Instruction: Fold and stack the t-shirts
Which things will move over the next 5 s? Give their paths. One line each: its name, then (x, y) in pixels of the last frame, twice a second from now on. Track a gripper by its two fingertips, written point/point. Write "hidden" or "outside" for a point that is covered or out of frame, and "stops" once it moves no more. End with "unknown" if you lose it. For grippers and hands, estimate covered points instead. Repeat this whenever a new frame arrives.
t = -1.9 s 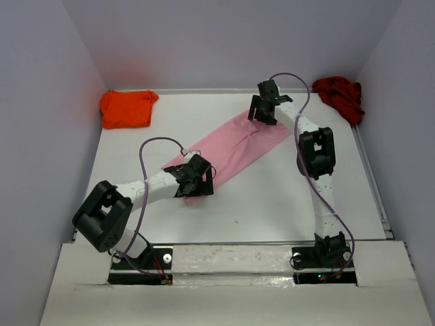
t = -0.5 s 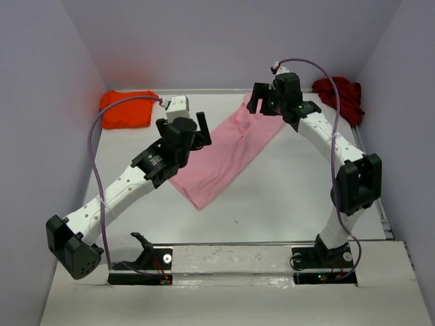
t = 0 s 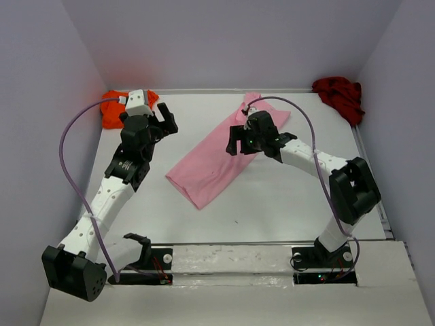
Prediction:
pink t-shirt: (226, 151) (226, 151) (226, 151) (234, 156) (241, 162) (249, 166) stops
left gripper: (162, 104)/(123, 115) (154, 110)/(116, 122) (153, 110)/(114, 122) stops
right gripper: (231, 153)/(249, 153) (198, 177)/(215, 172) (184, 196)/(200, 190) (202, 206)/(220, 201) (220, 216)/(239, 213) (239, 215)/(257, 214) (226, 157)/(243, 157) (234, 131)/(254, 134) (239, 129)/(259, 131) (245, 129)/(266, 132) (244, 133)/(265, 137)

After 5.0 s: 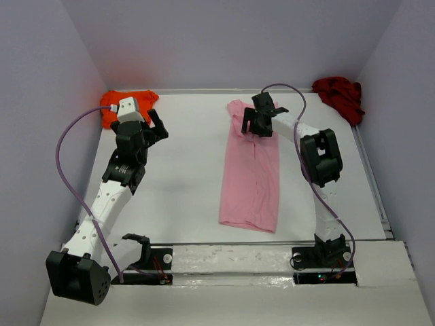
right gripper: (244, 133)/(265, 137) (244, 132)/(265, 134) (242, 131)/(263, 134) (240, 131)/(260, 134) (237, 131)/(258, 133) (235, 130)/(255, 132) (230, 130)/(249, 131) (223, 130)/(242, 130) (220, 139)/(238, 138) (226, 132)/(245, 131) (236, 125)/(255, 126)

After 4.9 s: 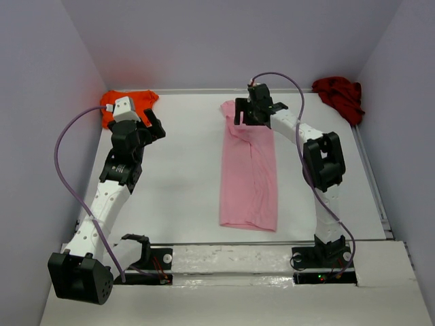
pink t-shirt: (249, 167) (248, 166) (247, 166) (247, 166) (247, 166) (247, 166) (247, 166) (246, 166) (246, 159) (245, 153) (245, 150)
left gripper: (148, 109)/(110, 124) (148, 109)/(110, 124) (148, 109)/(110, 124) (147, 109)/(109, 124) (146, 109)/(109, 124) (146, 109)/(109, 124) (147, 109)/(110, 124) (146, 109)/(110, 124) (146, 109)/(110, 124) (147, 109)/(112, 124) (160, 119)/(127, 130)
right gripper: (237, 124)/(255, 125) (235, 130)/(254, 131) (234, 135)/(253, 136) (229, 134)/(248, 135) (223, 135)/(242, 135) (218, 144)/(236, 142) (227, 121)/(245, 121) (236, 120)/(255, 122) (235, 121)/(254, 124) (233, 116)/(252, 118) (238, 125)/(256, 127)

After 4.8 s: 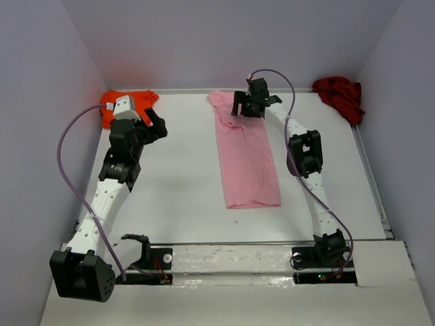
left gripper: (148, 109)/(113, 124) (178, 135)/(149, 139) (207, 162)/(185, 153) (236, 188)/(222, 168) (239, 193)/(225, 172) (242, 197)/(228, 176) (245, 202)/(232, 179) (236, 205)/(228, 192) (231, 208)/(227, 201) (226, 207)/(223, 203) (221, 195)/(218, 192)
right gripper: (234, 115)/(252, 117) (245, 139)/(262, 143) (256, 164)/(271, 168) (267, 188)/(281, 194) (268, 191)/(280, 196) (269, 193)/(280, 199) (270, 196)/(280, 201) (273, 197)/(278, 200) (273, 200)/(277, 202) (270, 196)/(273, 199) (265, 182)/(269, 185)

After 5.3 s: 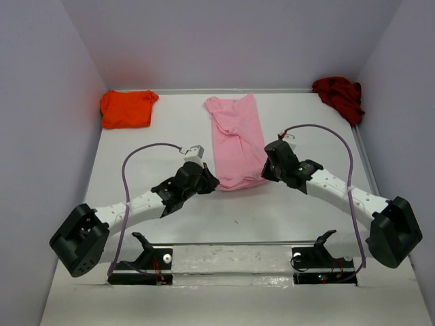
pink t-shirt: (237, 143) (237, 137) (235, 132) (235, 130) (235, 130) (235, 130) (235, 130) (235, 130) (233, 127) (233, 124) (238, 132)
left gripper: (219, 183)/(216, 180) (215, 158)/(213, 156) (216, 140)/(214, 137) (215, 132)/(213, 129) (215, 135)/(207, 117) (222, 126)/(208, 107) (211, 133)/(194, 116) (209, 135)/(192, 118) (209, 137)/(192, 120) (213, 142)/(196, 124) (220, 153)/(205, 134)
right gripper: (262, 175)/(266, 178) (256, 158)/(260, 160) (251, 139)/(254, 141) (246, 132)/(250, 134) (245, 130)/(254, 134) (242, 124)/(257, 127) (230, 133)/(246, 135) (228, 141)/(245, 142) (227, 143)/(245, 143) (225, 141)/(243, 141) (231, 151)/(249, 151)

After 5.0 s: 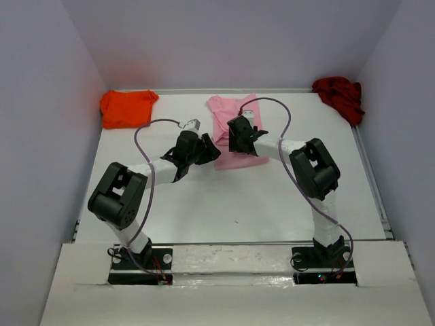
pink t-shirt: (238, 132) (237, 132) (237, 132) (235, 130) (233, 129) (233, 129) (233, 129) (232, 130) (232, 130) (230, 134) (224, 139)
left gripper: (220, 153)/(205, 134) (226, 156)/(211, 137) (231, 153)/(216, 133) (231, 152)/(216, 133) (231, 151)/(216, 133) (232, 152)/(217, 133) (228, 145)/(212, 127) (219, 132)/(203, 116) (203, 128)/(186, 117) (200, 132)/(185, 121) (203, 140)/(188, 128)
right gripper: (231, 151)/(249, 151) (230, 151)/(248, 153) (230, 150)/(249, 151) (230, 142)/(248, 144) (229, 134)/(247, 136) (224, 125)/(243, 126) (226, 127)/(245, 128) (235, 138)/(252, 139) (234, 148)/(251, 149) (233, 158)/(250, 158) (226, 165)/(244, 165)

